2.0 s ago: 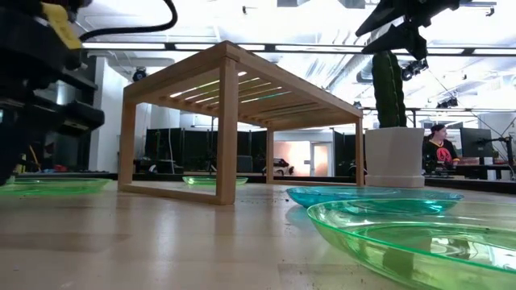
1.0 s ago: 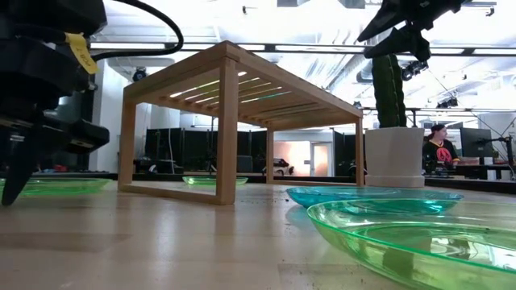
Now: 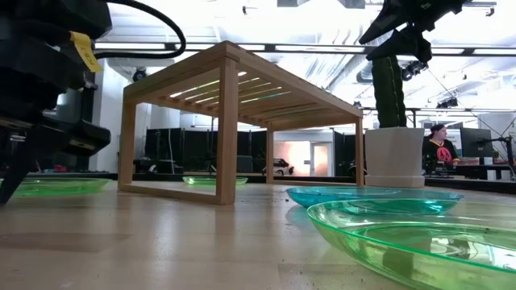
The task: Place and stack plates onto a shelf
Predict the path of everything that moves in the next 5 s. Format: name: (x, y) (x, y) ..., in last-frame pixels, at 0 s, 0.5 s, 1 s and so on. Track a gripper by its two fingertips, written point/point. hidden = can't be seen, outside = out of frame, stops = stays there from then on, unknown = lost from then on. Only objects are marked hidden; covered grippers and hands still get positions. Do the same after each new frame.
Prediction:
robot's left gripper: outside outside (13, 124)/(13, 124) outside (271, 62)/(271, 62) (272, 92)/(272, 92) (276, 88)/(276, 88) (273, 80)/(278, 76) (270, 12)/outside outside outside
robot's right gripper: (361, 44)/(368, 58) (361, 45)/(368, 58) (362, 45)/(368, 59) (361, 42)/(367, 56) (358, 38)/(364, 52) (358, 39)/(364, 53) (358, 39)/(364, 53) (358, 38)/(364, 53) (351, 23)/(356, 39) stops

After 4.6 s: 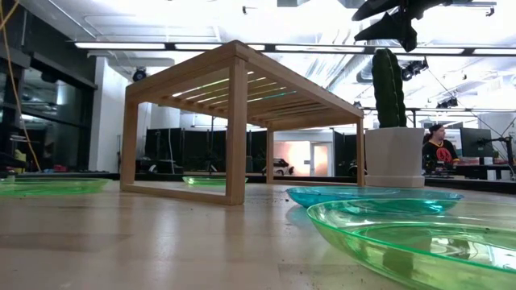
green plastic plate: (48, 187) (48, 187) (48, 187) (48, 187) (48, 187) (48, 187) (46, 181) (43, 154) (40, 127) (69, 102) (144, 82)
robot's left gripper: outside (172, 30)/(178, 17) (93, 109)/(96, 103) (106, 147)/(103, 146) (103, 163)/(96, 161) (90, 183)/(80, 178) (80, 188)/(79, 187) (70, 151)/(70, 151) (63, 121)/(63, 121) (73, 101)/(73, 101) (134, 26)/(134, 26)

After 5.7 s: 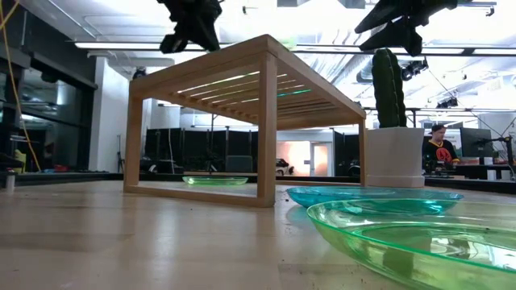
green plastic plate: (249, 54) (242, 70) stops
green plastic plate: (215, 180) (215, 180) (215, 180) (215, 180) (215, 180) (215, 180) (215, 180) (215, 160) (215, 125) (226, 79) (240, 31)
robot's left gripper: (217, 55)/(217, 55) (215, 63)/(215, 62) (213, 62)/(221, 53) (203, 44)/(211, 36) (169, 137)/(179, 130) (180, 170)/(190, 164) (187, 181)/(197, 175) (193, 183)/(194, 183) (185, 131)/(185, 131) (191, 53)/(191, 53) (212, 34)/(212, 34)
robot's right gripper: (356, 33)/(361, 47) (357, 35)/(362, 49) (357, 36)/(362, 50) (349, 20)/(354, 35) (343, 31)/(350, 46) (331, 52)/(340, 66) (331, 53)/(340, 66) (331, 53)/(340, 66) (332, 53)/(340, 66) (335, 43)/(342, 56) (355, 27)/(361, 40)

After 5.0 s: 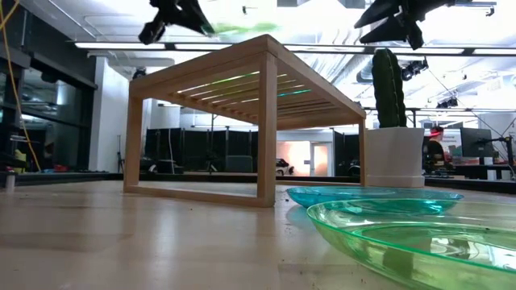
green plastic plate: (240, 31) (241, 64) (241, 66) stops
green plastic plate: (431, 244) (431, 244) (431, 244) (431, 244) (431, 244) (431, 244) (431, 244) (431, 244) (416, 247) (423, 178) (435, 90)
robot's left gripper: (212, 34)/(212, 34) (217, 61)/(217, 61) (215, 63)/(219, 59) (210, 54)/(219, 43) outside outside outside outside outside stops
robot's right gripper: (355, 27)/(361, 40) (360, 38)/(366, 49) (360, 38)/(366, 50) (352, 11)/(355, 28) outside/(381, 1) outside/(441, 23) (496, 46)/(505, 82) outside outside outside outside

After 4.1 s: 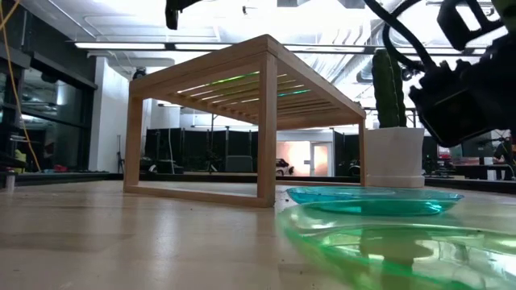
green plastic plate: (413, 248) (425, 160) (438, 72) (432, 4) (354, 14) (276, 31) (244, 65) stops
robot's right gripper: outside outside outside outside outside (310, 33)/(310, 33) (291, 65)/(291, 65) (291, 51)/(296, 65) (361, 21)/(366, 50) (445, 78)/(449, 98) (455, 113)/(464, 140)

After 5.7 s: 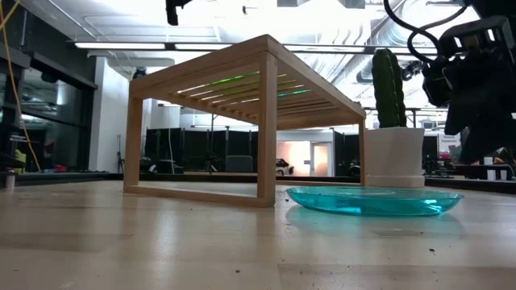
teal plastic plate: (374, 201) (374, 201) (374, 201) (374, 201) (374, 197) (374, 193) (427, 18) (312, 24) (300, 89) stops
robot's left gripper: outside outside outside (189, 27)/(188, 9) (189, 30)/(188, 12) (189, 31)/(188, 13) (188, 32)/(188, 15) (188, 33)/(188, 16) (187, 26)/(186, 9) stops
robot's right gripper: (450, 136)/(463, 161) (451, 139)/(465, 165) (448, 134)/(461, 161) (433, 145)/(451, 170) (404, 190)/(426, 213) (412, 203)/(413, 204) (495, 44)/(495, 44) (343, 36)/(343, 36) (336, 92)/(336, 92) (334, 91)/(335, 92) (326, 79)/(337, 93)

